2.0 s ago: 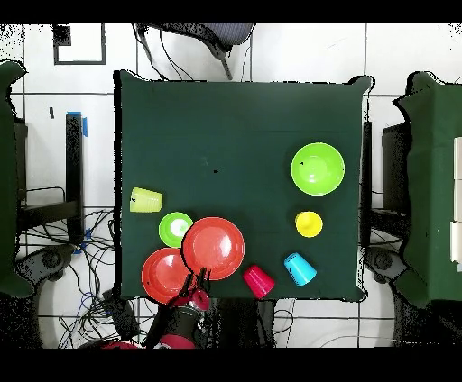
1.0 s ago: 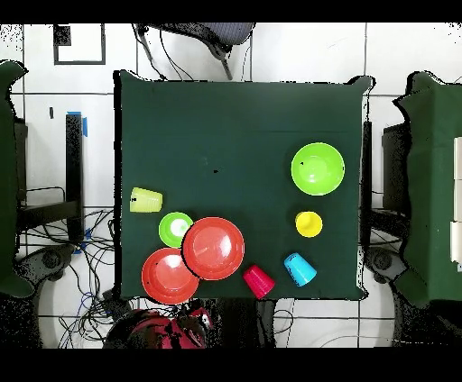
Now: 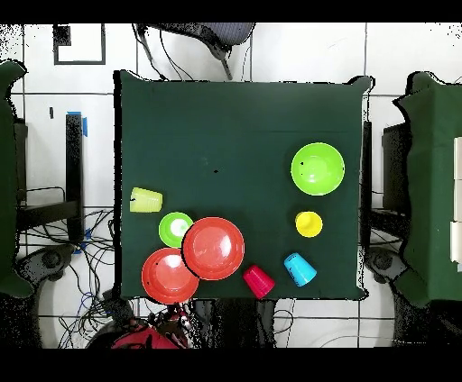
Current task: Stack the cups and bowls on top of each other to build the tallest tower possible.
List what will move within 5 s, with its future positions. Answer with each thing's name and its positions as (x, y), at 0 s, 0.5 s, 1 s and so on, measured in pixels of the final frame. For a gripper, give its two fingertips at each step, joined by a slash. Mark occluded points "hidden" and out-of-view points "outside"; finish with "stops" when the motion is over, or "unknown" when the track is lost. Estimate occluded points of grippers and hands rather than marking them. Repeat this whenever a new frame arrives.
gripper: (162, 312)/(175, 304) (150, 310)/(164, 303) (158, 291)/(173, 287) (166, 275)/(179, 270) (153, 264)/(166, 260) (145, 257)/(158, 252) (148, 256)/(160, 251) (152, 254)/(164, 249) (153, 244)/(165, 239) (154, 230)/(167, 227) (160, 231)/(173, 230)

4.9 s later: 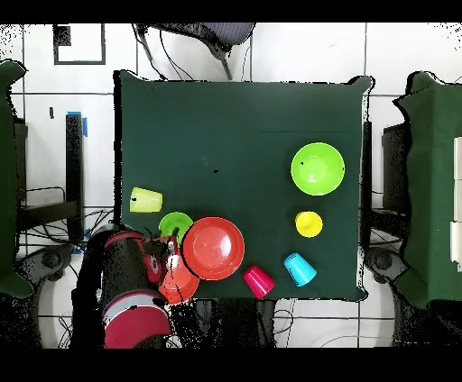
small green bowl: (176, 230) (169, 229) (168, 234) (168, 234) (169, 234) (167, 233) (165, 234) (165, 234) (165, 233) (166, 233) (169, 228)
gripper: (160, 230)/(173, 228) (158, 237)/(171, 235) (157, 244)/(170, 242) (151, 243)/(164, 241) (145, 234)/(158, 232) (140, 229)/(153, 227) (136, 233)/(149, 230) (137, 240)/(149, 236) (144, 238)/(156, 234) (150, 232)/(162, 229) (156, 226)/(168, 223)

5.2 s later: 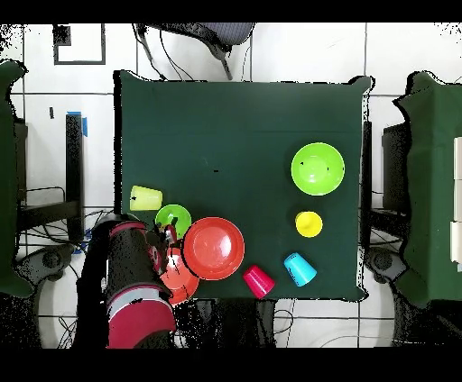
small green bowl: (173, 222) (173, 222) (173, 222) (174, 222) (174, 222) (173, 222) (169, 220) (166, 220) stops
gripper: (160, 222)/(172, 218) (163, 220)/(175, 216) (164, 217)/(177, 214) (160, 216)/(173, 213) (151, 215)/(165, 212) (142, 217)/(155, 214) (141, 226)/(154, 222) (142, 231)/(154, 226) (142, 233)/(153, 228) (143, 234)/(155, 229) (145, 234)/(157, 229)

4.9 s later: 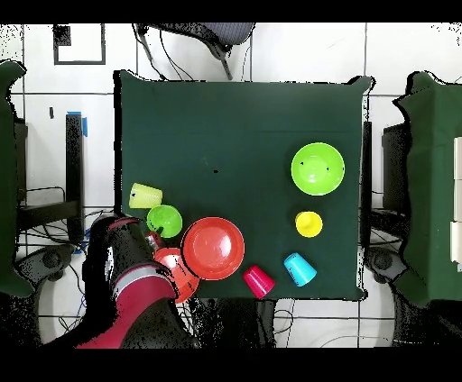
small green bowl: (165, 221) (166, 221) (168, 220) (166, 221) (156, 230) (145, 239) (149, 243) (155, 252) (156, 262) (159, 273) (164, 281)
gripper: (145, 234)/(156, 229) (151, 229)/(151, 229) (153, 225)/(153, 225) (150, 225)/(150, 225) (136, 234)/(136, 234) (122, 245)/(122, 245) (127, 248)/(127, 248) (134, 258)/(134, 258) (135, 272)/(135, 272) (139, 284)/(139, 284) (144, 294)/(144, 294)

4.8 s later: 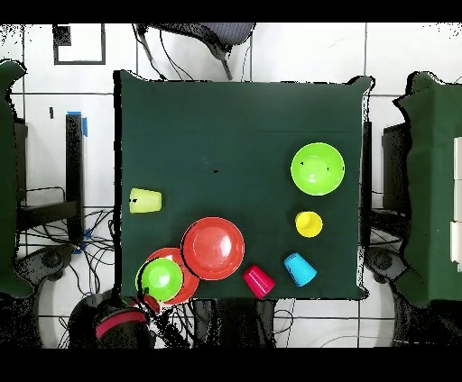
small green bowl: (161, 280) (167, 282) (174, 276) (179, 271) (184, 268) (194, 266) (204, 264) (201, 268) (206, 271) (202, 272) (200, 268)
gripper: (142, 291)/(142, 291) (149, 295)/(149, 295) (156, 289)/(156, 289) (161, 284)/(161, 284) (167, 281)/(167, 281) (180, 280)/(180, 280) (195, 279)/(195, 279) (194, 284)/(194, 284) (197, 286)/(197, 286) (192, 288)/(192, 288) (189, 284)/(189, 284)

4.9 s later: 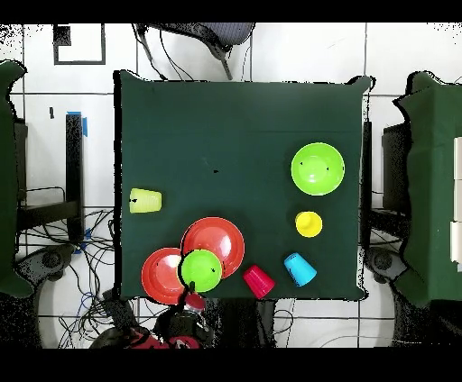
small green bowl: (201, 270) (196, 259) (195, 255) (199, 257) (203, 261) (205, 262) (206, 262) (206, 261) (210, 260) stops
gripper: (190, 286)/(190, 286) (186, 275)/(186, 275) (185, 271)/(185, 271) (190, 273)/(190, 273) (192, 277)/(192, 277) (195, 278)/(195, 278) (196, 278)/(196, 278) (196, 276)/(196, 276) (197, 277)/(198, 275) (196, 282)/(202, 271) (195, 283)/(200, 272)

